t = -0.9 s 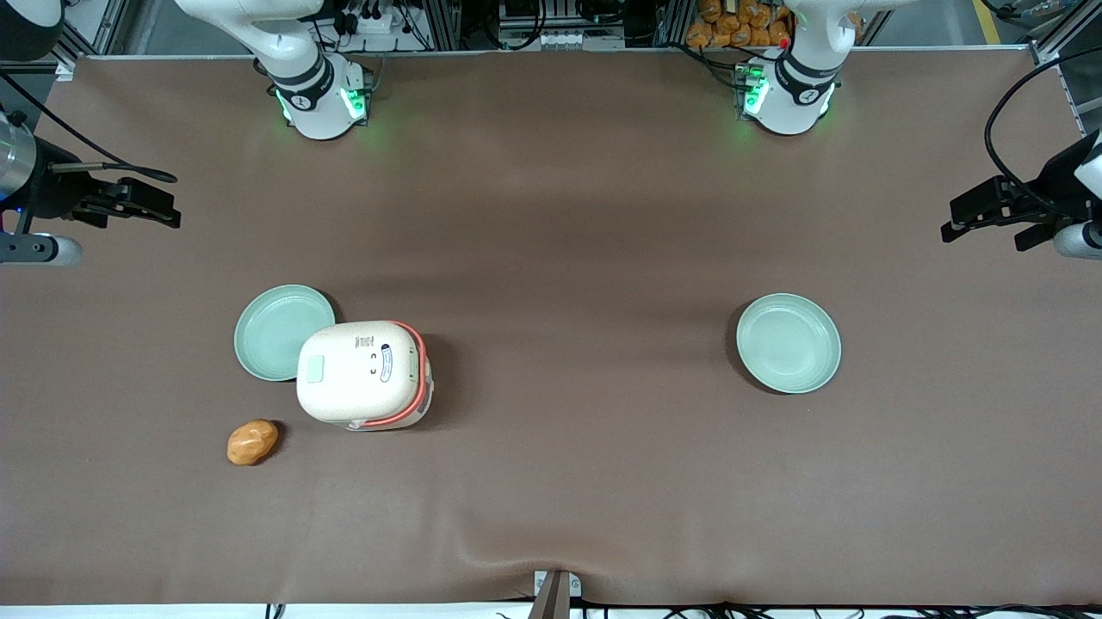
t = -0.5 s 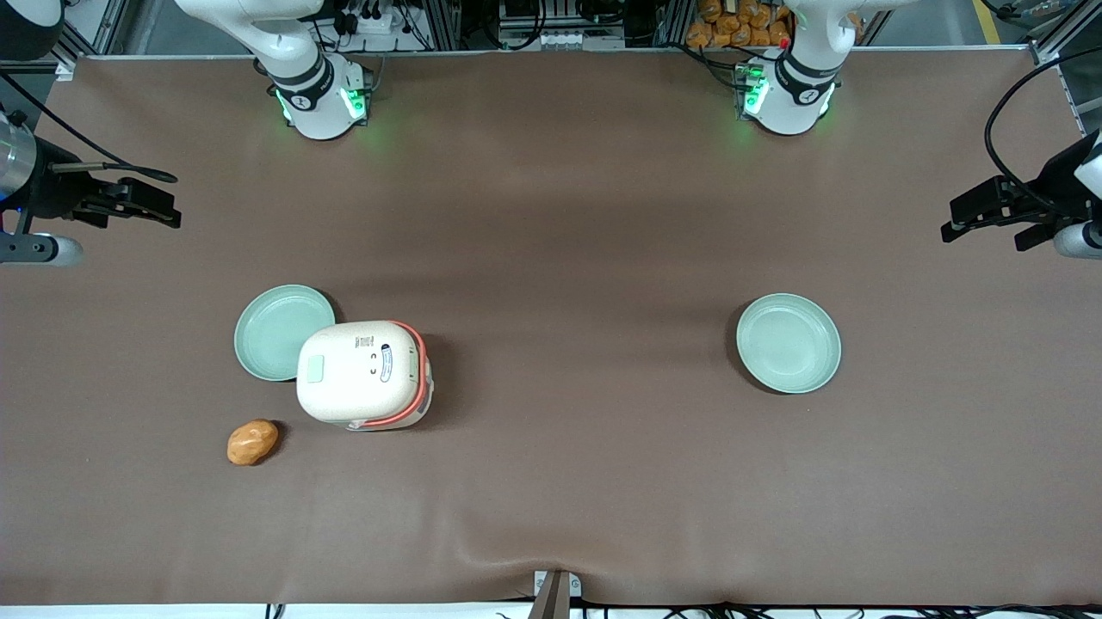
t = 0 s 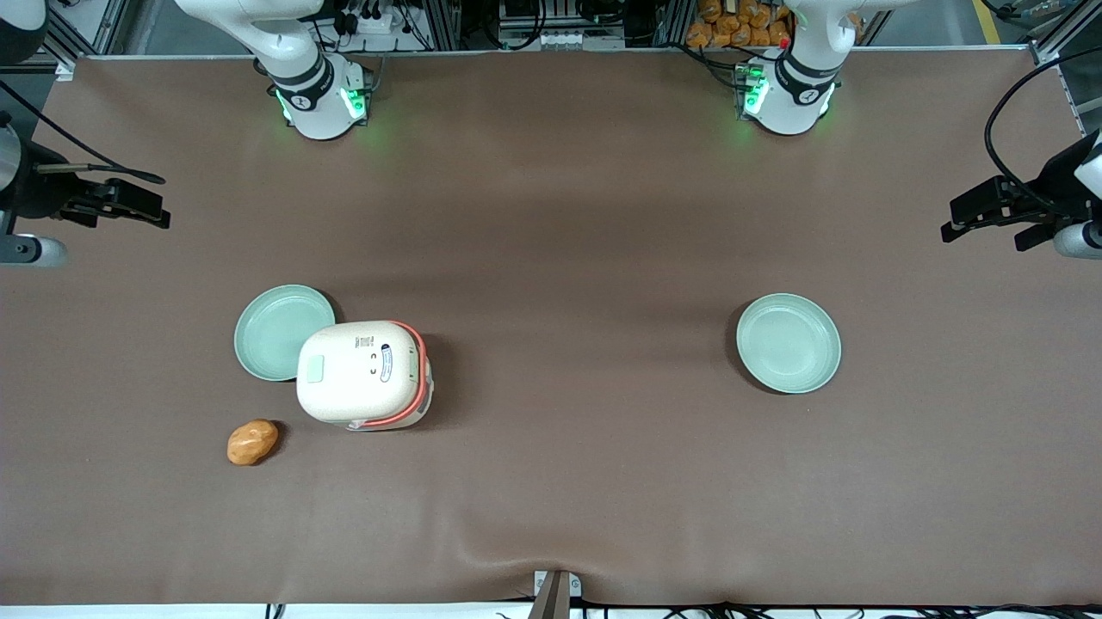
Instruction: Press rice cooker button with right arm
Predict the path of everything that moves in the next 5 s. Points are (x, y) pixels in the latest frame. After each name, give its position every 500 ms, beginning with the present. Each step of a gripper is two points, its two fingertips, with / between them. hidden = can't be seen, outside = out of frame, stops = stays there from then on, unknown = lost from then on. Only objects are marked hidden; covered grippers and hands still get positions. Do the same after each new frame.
gripper: (102, 221)/(168, 221) (99, 221)/(165, 221) (139, 227)/(206, 221) (210, 285)/(256, 279) (279, 340)/(280, 340) (301, 366)/(301, 366) (317, 368)/(318, 368) stops

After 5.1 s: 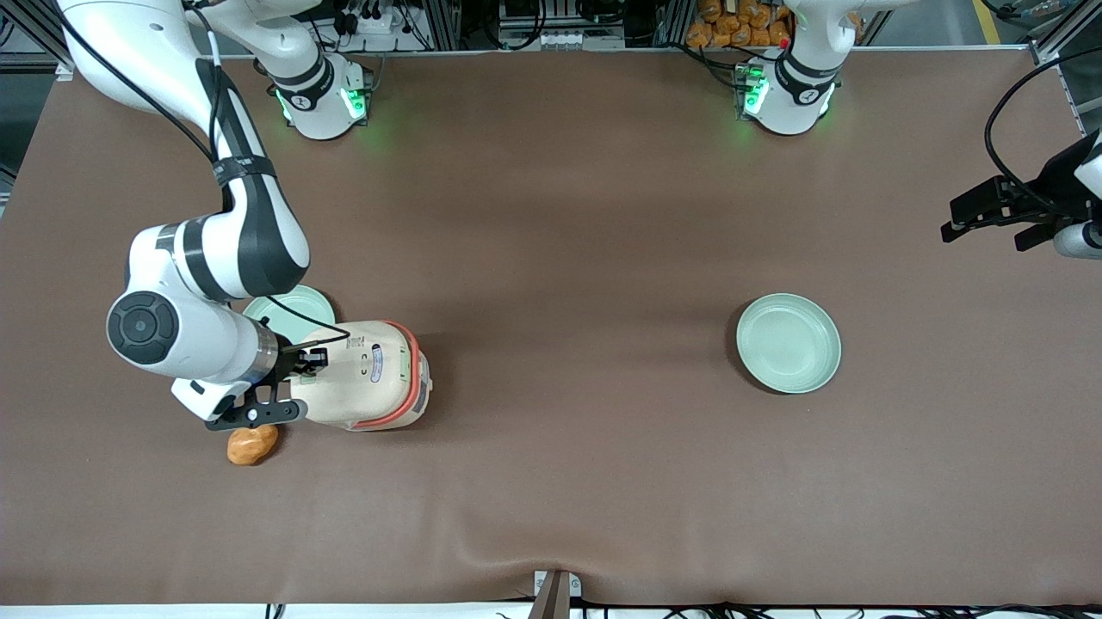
gripper: (313, 370)/(313, 370) (319, 369)/(320, 369) (317, 366)/(318, 366) (316, 366)/(317, 366) (317, 367)/(317, 367) (317, 369)/(318, 369) (315, 373)/(316, 373) (300, 373)/(309, 372) (243, 344)/(296, 336) (159, 276)/(223, 270) (76, 231)/(142, 227)

